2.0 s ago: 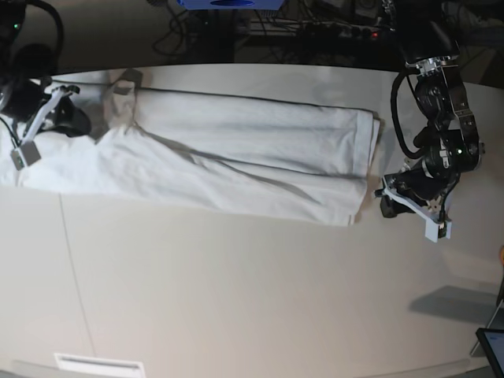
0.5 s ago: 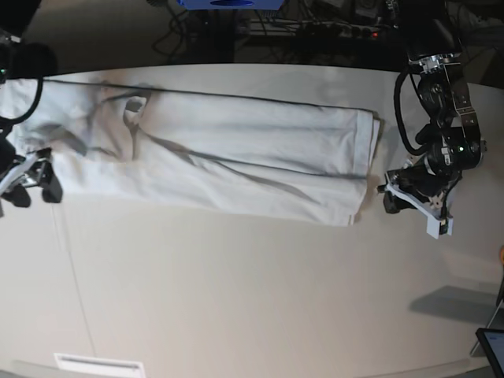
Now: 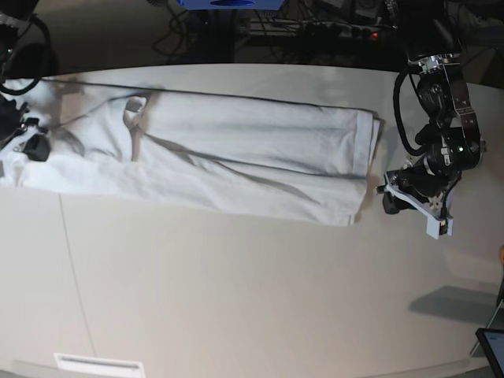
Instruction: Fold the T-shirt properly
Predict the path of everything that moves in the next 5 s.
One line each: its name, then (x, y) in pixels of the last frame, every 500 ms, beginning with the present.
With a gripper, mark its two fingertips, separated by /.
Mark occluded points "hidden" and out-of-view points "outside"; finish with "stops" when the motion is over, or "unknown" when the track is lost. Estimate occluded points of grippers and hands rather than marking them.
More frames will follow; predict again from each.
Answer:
white T-shirt: (187, 151) (197, 152) (197, 152) (197, 152) (197, 156) (197, 156) (197, 156) (195, 156) (184, 156) (162, 158) (138, 157)
robot's left gripper: (400, 200)/(381, 203) (389, 225)/(368, 223) (353, 216)/(335, 215) (365, 200)/(347, 199) (381, 194)/(355, 193) (414, 164)/(383, 169) (371, 183)/(346, 191) (340, 178)/(327, 180) (328, 182)/(325, 181) (260, 190)/(257, 190) (184, 177)/(180, 177)
robot's right gripper: (50, 156)/(50, 156) (68, 154)/(68, 153) (65, 158)/(64, 158) (91, 144)/(91, 144) stops

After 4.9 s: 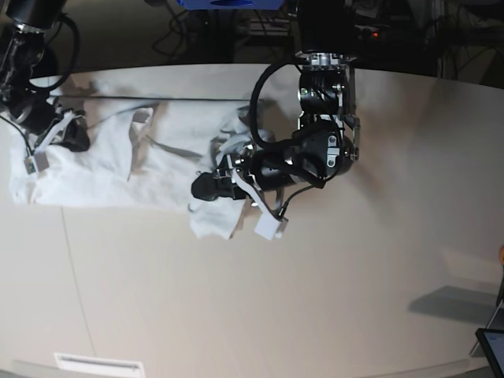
white T-shirt: (140, 158) (131, 155) (130, 155) stops
robot's left gripper: (196, 184)/(193, 183) (159, 178)/(155, 178) (153, 188)/(150, 188) (148, 182)/(130, 181) (150, 218)/(138, 208) (197, 204)/(197, 204) (156, 165)/(156, 165) (145, 148)/(145, 148) (101, 108)/(100, 107) (119, 194)/(119, 194) (159, 178)/(159, 178)

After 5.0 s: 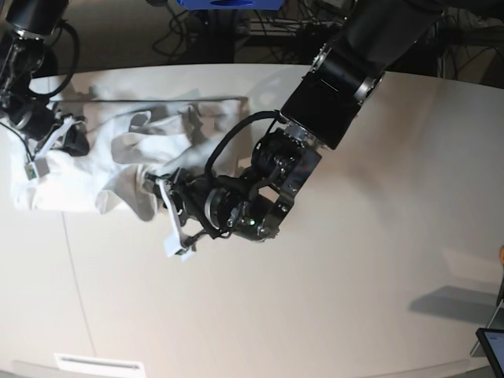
white T-shirt: (127, 157) (127, 157) (127, 157) (127, 157) (127, 157) (127, 157) (127, 158) (128, 158) (128, 158) (148, 165) (179, 169)
robot's left gripper: (159, 178)/(159, 178) (149, 189)/(149, 189) (124, 175)/(124, 175) (95, 214)/(95, 213) (168, 192)/(168, 192) (168, 166)/(168, 166) (160, 144)/(159, 144) (167, 143)/(167, 143) (185, 142)/(184, 142) (202, 143)/(202, 143) (256, 160)/(256, 160)
robot's right gripper: (89, 148)/(88, 148) (88, 148)/(88, 148) (88, 148)/(88, 148) (88, 148)/(88, 148) (88, 148)/(88, 148) (97, 150)/(91, 151) (75, 149)/(56, 151) (53, 168)/(33, 168) stops

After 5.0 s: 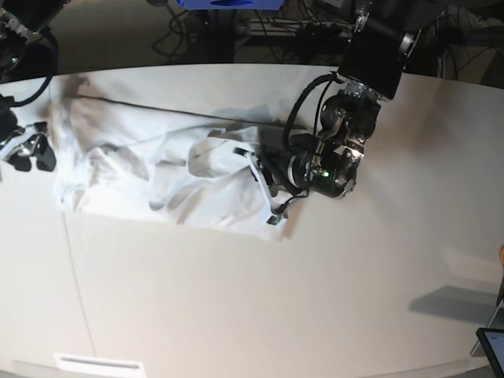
robot's left gripper: (256, 160)/(256, 160) (259, 153)/(258, 152) (334, 191)/(334, 191) (404, 175)/(403, 175) (413, 161)/(412, 161) (410, 158)/(410, 159) (407, 157)/(407, 157) (407, 159)/(407, 159) (408, 158)/(407, 158) (408, 158)/(407, 158) (408, 153)/(408, 154)
robot's right gripper: (56, 168)/(36, 168) (92, 167)/(71, 172) (112, 152)/(91, 163) (165, 156)/(164, 156) (211, 169)/(211, 169) (272, 144)/(271, 145) (253, 150)/(252, 150) (197, 140)/(196, 140) (150, 147)/(150, 148) (160, 175)/(160, 176) (192, 175)/(165, 202)

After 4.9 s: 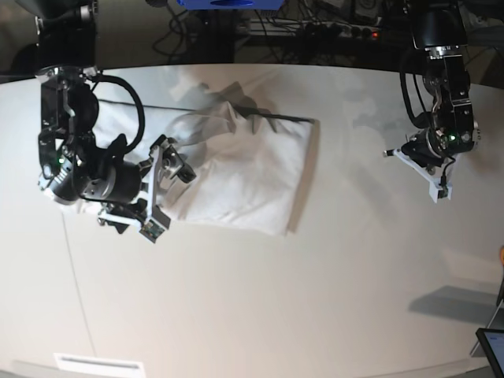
robot's right gripper: (193, 174)/(163, 204) (165, 182)/(145, 196) (197, 184)/(182, 187) (199, 196)/(186, 195) (192, 194)/(191, 194) (163, 210)/(163, 209) (152, 209)/(152, 208) (152, 200)/(149, 199) (133, 172)/(115, 169) (172, 137)/(153, 137) (194, 123)/(174, 126)

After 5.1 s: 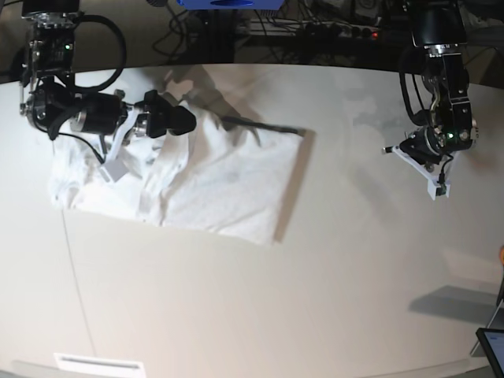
white T-shirt: (173, 169) (173, 169) (173, 170) (172, 169) (172, 169) (172, 169) (175, 168) (187, 164) stops
robot's left gripper: (408, 150)/(407, 150) (408, 148)/(407, 148) (408, 149)/(408, 149) (408, 149)/(408, 149) (384, 185)/(383, 185) (266, 216)/(266, 216) (264, 187)/(264, 186) (291, 171)/(291, 170) (363, 190)/(362, 190) (348, 154)/(348, 153) (332, 154)/(331, 154)
robot's right gripper: (195, 122)/(175, 125) (180, 124)/(179, 124) (156, 130)/(155, 130) (162, 123)/(148, 119) (118, 161)/(99, 157) (57, 161)/(54, 160) (53, 153)/(44, 151) (52, 152)/(37, 145) (74, 156)/(58, 153) (88, 158)/(71, 156) (87, 158)/(70, 155)

